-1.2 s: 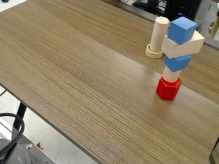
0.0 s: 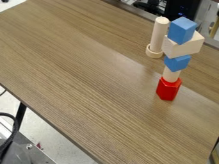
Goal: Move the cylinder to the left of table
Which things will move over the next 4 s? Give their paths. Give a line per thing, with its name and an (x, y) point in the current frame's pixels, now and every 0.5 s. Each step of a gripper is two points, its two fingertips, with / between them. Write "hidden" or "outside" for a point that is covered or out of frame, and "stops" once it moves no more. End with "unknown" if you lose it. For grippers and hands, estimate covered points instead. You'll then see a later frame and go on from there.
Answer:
tall wooden cylinder: (158, 36) (158, 36) (158, 36) (158, 36) (158, 36) (158, 35) (147, 23) (127, 13) (105, 15)
wooden ring: (155, 51) (155, 51) (155, 51) (155, 51) (155, 51) (154, 50) (147, 47) (144, 46) (144, 46)
black robot gripper: outside outside (149, 7)/(170, 16) (145, 16)/(167, 27) (144, 24)/(164, 35) (148, 29)/(163, 37) (138, 16)/(153, 23) (119, 5)/(134, 11) (97, 7)/(113, 13)

